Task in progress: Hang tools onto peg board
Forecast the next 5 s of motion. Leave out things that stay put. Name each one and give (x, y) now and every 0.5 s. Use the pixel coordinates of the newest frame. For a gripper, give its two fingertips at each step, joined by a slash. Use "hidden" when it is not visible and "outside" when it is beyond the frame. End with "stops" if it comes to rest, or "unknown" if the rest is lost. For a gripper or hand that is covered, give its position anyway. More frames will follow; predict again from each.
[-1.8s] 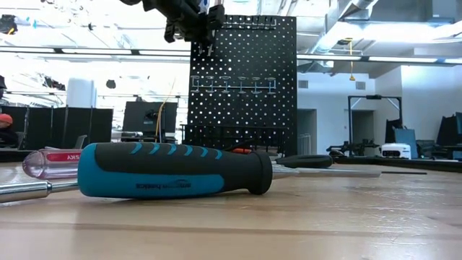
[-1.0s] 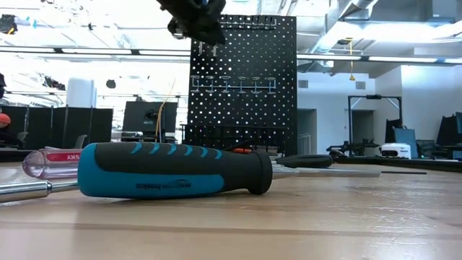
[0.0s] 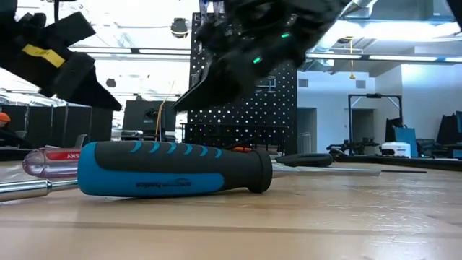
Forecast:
red clear-handled screwdriver: (92, 164) (98, 160) (126, 127) (169, 74) (213, 21) (227, 1) (230, 7) (230, 14) (229, 20) stops
robot's left gripper: (114, 104)/(121, 107) (114, 99)/(120, 102) (110, 98)/(115, 101) (111, 81)/(118, 80) (113, 78)/(120, 77) (113, 78)/(120, 77) (113, 78)/(120, 77) (113, 78)/(120, 77) (114, 78)/(121, 77) (112, 83)/(118, 82) (62, 136)/(59, 145)
robot's right gripper: (176, 109)/(174, 108) (153, 170)/(151, 166) (174, 164)/(174, 163) (207, 54)/(207, 55) (228, 4)/(228, 5) (224, 12)/(224, 13) (227, 23)/(228, 24) (225, 36)/(226, 37) (222, 64)/(226, 66) (225, 60)/(234, 61) (243, 41)/(242, 43)

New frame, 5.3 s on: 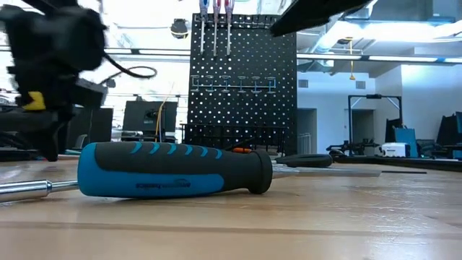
blue clear-handled screwdriver: hidden hidden hidden (110, 135) (120, 80) (155, 19) (159, 0) (159, 0) (159, 0) hidden (155, 0)
robot's left gripper: (60, 149)/(53, 156) (86, 140)/(76, 143) (66, 160)/(53, 163) (69, 148)/(68, 149) (90, 104)/(89, 104) (166, 41)/(166, 40) (170, 10)/(170, 10) (170, 13)/(170, 13) (170, 13)/(170, 13) (170, 15)/(170, 14) (160, 44)/(157, 35)
robot's right gripper: (283, 27)/(273, 35) outside/(316, 14) outside/(334, 0) outside (363, 7)/(333, 22) (279, 55)/(274, 65) (237, 28)/(237, 42) (168, 34)/(175, 44) (159, 19)/(163, 27) (161, 27)/(162, 28) (185, 36)/(185, 36)

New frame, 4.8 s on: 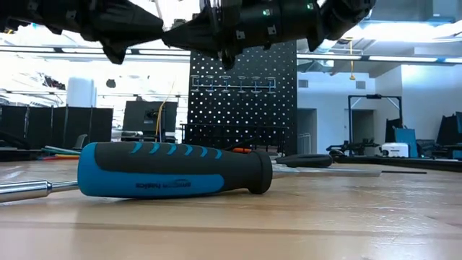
blue clear-handled screwdriver: (155, 0) hidden (240, 0) (243, 1) (243, 12) (242, 16) stops
robot's left gripper: (165, 35)/(163, 27) (149, 67)/(146, 59) (149, 69)/(146, 62) (148, 71)/(145, 64) (148, 70)/(145, 63) (148, 71)/(145, 64) (148, 72)/(145, 65) (147, 73)/(144, 66) (146, 72)/(142, 65) (153, 87)/(152, 83) (156, 119)/(158, 116)
robot's right gripper: (167, 40)/(167, 40) (221, 7)/(221, 7) (234, 21)/(234, 22) (242, 31)/(242, 31) (242, 46)/(242, 46) (238, 63)/(242, 64) (241, 63)/(250, 65) (252, 32)/(254, 35) (295, 64)/(287, 73) (302, 72)/(295, 80) (319, 95)/(318, 99)

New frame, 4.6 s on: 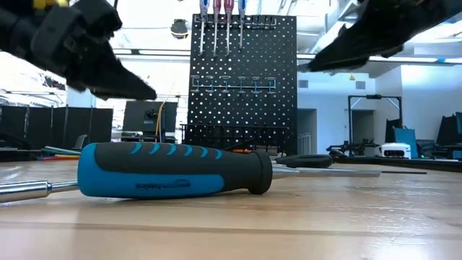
black-handled screwdriver: (290, 161) (290, 161) (290, 161) (290, 161) (290, 161) (290, 161) (290, 161) (287, 161) (278, 160) (276, 150) (254, 110)
robot's left gripper: (155, 97)/(154, 94) (152, 121)/(155, 118) (162, 109)/(164, 109) (172, 113)/(175, 115) (182, 109)/(183, 108) (180, 110)/(180, 109) (179, 111)/(180, 109) (177, 113)/(178, 111) (177, 113)/(178, 111) (177, 112)/(178, 111) (204, 75)/(203, 77)
robot's right gripper: (314, 63)/(307, 70) (316, 109)/(317, 112) (307, 126)/(309, 125) (293, 125)/(297, 121) (294, 125)/(293, 128) (293, 121)/(290, 123) (319, 146)/(315, 144) (325, 154)/(318, 150) (324, 178)/(316, 174) (313, 146)/(310, 145) (298, 105)/(296, 107)

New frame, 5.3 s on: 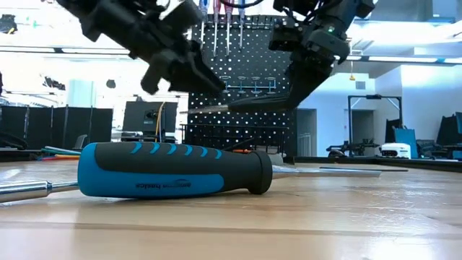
black-handled screwdriver: (242, 106) (227, 124) (221, 118) (216, 115) (194, 45) (191, 27) (200, 33) (210, 38) (213, 40) (215, 45) (209, 33)
robot's left gripper: (223, 89)/(220, 97) (219, 117)/(217, 123) (207, 128)/(205, 133) (202, 130)/(201, 131) (195, 74)/(195, 74) (199, 54)/(199, 54) (199, 56)/(199, 55) (197, 68)/(197, 66) (222, 42)/(225, 42) (229, 35)/(232, 34) (222, 31)/(224, 30)
robot's right gripper: (287, 109)/(285, 111) (277, 122)/(276, 122) (272, 117)/(270, 119) (279, 114)/(276, 115) (249, 58)/(252, 70) outside/(218, 17) outside/(205, 9) (213, 1)/(214, 9) (215, 6)/(217, 13) (217, 12)/(218, 19) (238, 14)/(242, 26)

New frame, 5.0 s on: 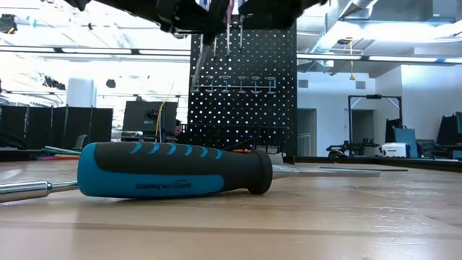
black-handled screwdriver: (209, 33) (182, 3) (190, 28) (194, 51) (195, 69) (195, 74) stops
gray-handled screwdriver: (240, 158) (240, 158) (240, 158) (240, 158) (240, 158) (240, 158) (240, 158) (240, 158) (240, 158) (235, 152) (231, 146)
robot's left gripper: (222, 31)/(224, 30) outside (195, 25)/(199, 24) (198, 53)/(202, 53) (196, 63)/(203, 62) (188, 61)/(198, 61) (161, 47)/(169, 51) (150, 67)/(153, 70) (144, 115)/(146, 119) (156, 146)/(157, 156) (177, 132)/(177, 143)
robot's right gripper: (238, 14)/(242, 26) (269, 11)/(274, 22) (270, 7)/(274, 19) (270, 8)/(274, 19) (270, 7)/(274, 19) (270, 9)/(275, 21) (271, 12)/(275, 23) (265, 61)/(262, 68) (272, 125)/(269, 126) (268, 159)/(272, 158) (270, 163)/(272, 163)

